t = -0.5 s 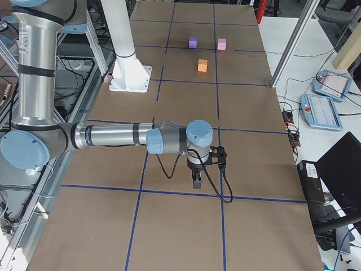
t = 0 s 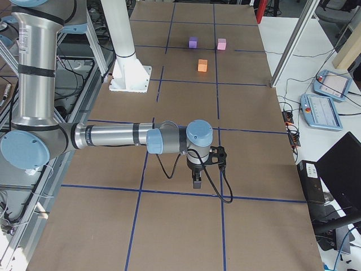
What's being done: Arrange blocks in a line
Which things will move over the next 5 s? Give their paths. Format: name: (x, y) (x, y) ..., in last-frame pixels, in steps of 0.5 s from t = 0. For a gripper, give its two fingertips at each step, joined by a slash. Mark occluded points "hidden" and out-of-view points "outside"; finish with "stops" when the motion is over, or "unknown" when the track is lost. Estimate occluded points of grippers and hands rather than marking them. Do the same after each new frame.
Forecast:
orange block: (202, 66) (202, 66) (202, 66) (202, 66) (202, 66) (203, 65) (204, 64) (206, 57) (210, 43) stops
right gripper: outside outside (218, 21)/(218, 17) (212, 49)/(212, 44) (206, 62)/(206, 56) (205, 64)/(205, 59) (204, 65)/(204, 60) (205, 60)/(205, 55) (208, 46)/(209, 41) (210, 40)/(211, 34) (212, 35)/(212, 30)

